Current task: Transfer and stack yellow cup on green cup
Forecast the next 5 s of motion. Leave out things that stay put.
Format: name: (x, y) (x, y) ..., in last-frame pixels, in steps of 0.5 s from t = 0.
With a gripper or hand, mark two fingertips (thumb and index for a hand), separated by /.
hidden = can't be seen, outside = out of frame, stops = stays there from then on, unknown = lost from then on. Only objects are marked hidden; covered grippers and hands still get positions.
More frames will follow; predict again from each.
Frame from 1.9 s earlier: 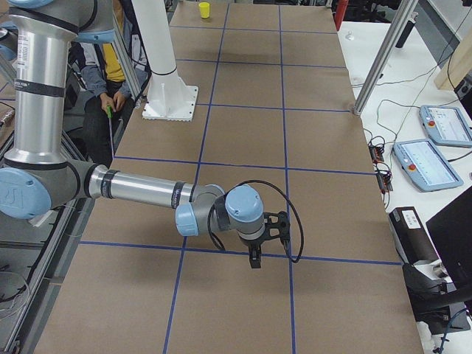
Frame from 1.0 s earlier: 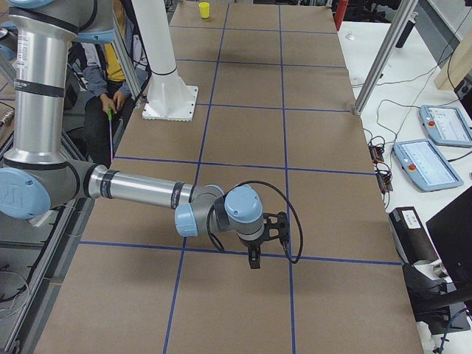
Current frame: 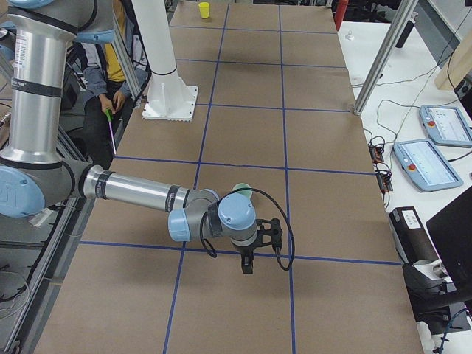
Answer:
robot's left gripper: outside outside outside outside outside outside outside outside (210, 4)/(219, 2) (207, 9)/(215, 7) (204, 11)/(212, 9)
robot's right gripper: (250, 239)/(250, 266) (247, 241)/(247, 268) (244, 243)/(244, 270) (240, 248)/(239, 275) (238, 251)/(236, 278) (237, 252)/(235, 279) (235, 251)/(234, 278) (237, 249)/(236, 275) (238, 247)/(238, 273) (240, 245)/(240, 272) (243, 243)/(243, 269)

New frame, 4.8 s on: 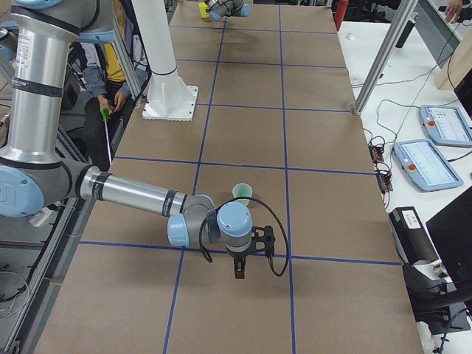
robot's left gripper: (205, 10)/(213, 8) (204, 10)/(211, 9) (202, 9)/(209, 7) (200, 8)/(206, 6) (199, 8)/(205, 7) (198, 8)/(204, 7) (198, 7)/(203, 7) outside outside outside outside
robot's right gripper: (241, 245)/(241, 271) (244, 242)/(245, 268) (245, 241)/(246, 267) (245, 241)/(246, 267) (245, 241)/(246, 268) (244, 242)/(245, 268) (244, 243)/(245, 269) (244, 243)/(244, 269) (245, 242)/(245, 268) (250, 238)/(252, 264) (256, 236)/(259, 262)

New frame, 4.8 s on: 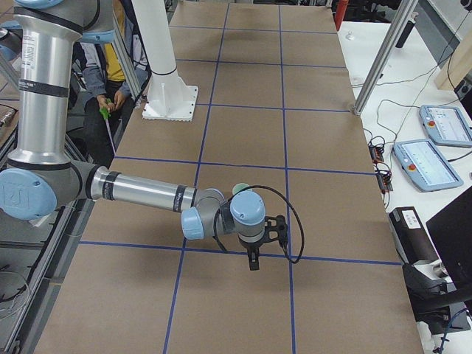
yellow cup: hidden hidden hidden hidden hidden (285, 8) (279, 21) (271, 36) (265, 51) (263, 53) (262, 54)
robot's left gripper: outside outside outside outside outside (290, 9)/(279, 10) (282, 28)/(270, 28) (275, 44)/(262, 44) (272, 51)/(259, 52) (268, 56)/(256, 56) (267, 56)/(255, 56)
robot's right gripper: (253, 237)/(255, 263) (260, 233)/(265, 258) (265, 228)/(271, 253) (268, 224)/(275, 249) (283, 206)/(293, 229) (295, 156)/(307, 177) (298, 96)/(304, 116) (288, 59)/(290, 79) (275, 45)/(275, 63) (266, 47)/(266, 64) (261, 53)/(262, 69)

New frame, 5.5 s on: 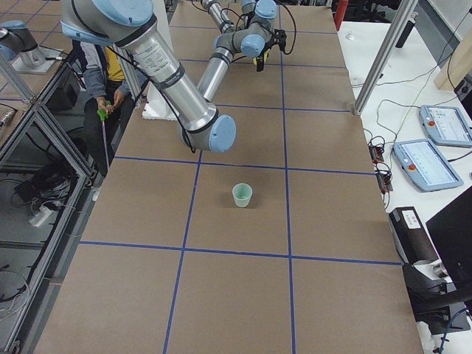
yellow cup: (260, 56) (260, 56) (260, 57) (260, 57) (264, 58) (267, 60) (276, 66) (298, 82) (295, 96) (292, 110) (287, 125)
green-handled reacher tool: (107, 153) (92, 153) (77, 153) (63, 153) (72, 156) (80, 160) (86, 164) (82, 169) (85, 167) (87, 165) (89, 164)
hand on the left: (106, 109)/(103, 113) (101, 108)/(98, 113) (96, 107)/(93, 112) (91, 105)/(89, 112) (91, 106)/(88, 112) (91, 107)/(87, 112) (92, 109)/(87, 113) (92, 112)/(88, 116) (92, 110)/(88, 115) stops
robot's left gripper: (266, 56)/(253, 57) (266, 57)/(253, 58) (266, 57)/(253, 58) (266, 58)/(253, 59) (266, 58)/(252, 59) (268, 58)/(251, 60) (268, 59)/(251, 61) (276, 59)/(260, 62) (294, 50)/(281, 57) (304, 33)/(295, 41) (301, 11)/(294, 18)
robot's right gripper: (258, 55)/(259, 71) (257, 56)/(258, 71) (257, 59)/(258, 68) (258, 60)/(258, 67) (259, 64)/(259, 65) (261, 65)/(261, 65) (276, 71)/(276, 71) (301, 90)/(301, 90) (308, 108)/(308, 109) (300, 120)/(300, 121) (288, 129)/(288, 130)

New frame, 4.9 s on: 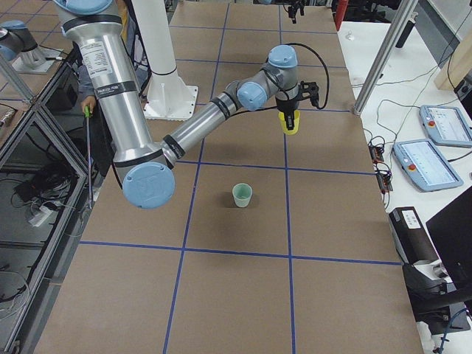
yellow cup: (289, 122) (274, 141) (259, 161) (247, 177) (245, 183) (243, 189) stops
green-handled reacher tool: (89, 164) (85, 166) (82, 168) stops
robot's left gripper: (301, 16)/(294, 24) outside/(283, 1) outside outside stops
robot's right gripper: (291, 128)/(291, 129) (276, 138)/(276, 139) (263, 153)/(263, 154) (246, 189)/(247, 190) (242, 191)/(243, 192) (242, 191)/(242, 192) (246, 194)/(246, 195) (245, 193)/(245, 195) (246, 186)/(247, 198) (249, 184)/(250, 205) (260, 195)/(262, 217)

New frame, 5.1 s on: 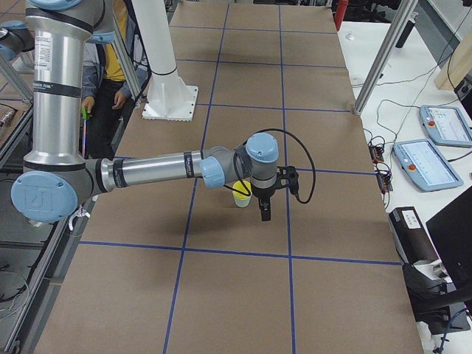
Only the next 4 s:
hand on the right: (115, 103)/(114, 109) (115, 103)/(114, 109) (115, 103)/(114, 109) (115, 103)/(114, 109) (115, 103)/(113, 109) (113, 104)/(112, 110) (112, 105)/(110, 111) (111, 107)/(110, 113) (113, 114)/(114, 120)
robot's right gripper: (262, 195)/(264, 218) (267, 205)/(269, 229) (258, 230)/(259, 255) (260, 235)/(261, 260) (259, 236)/(260, 261) stops

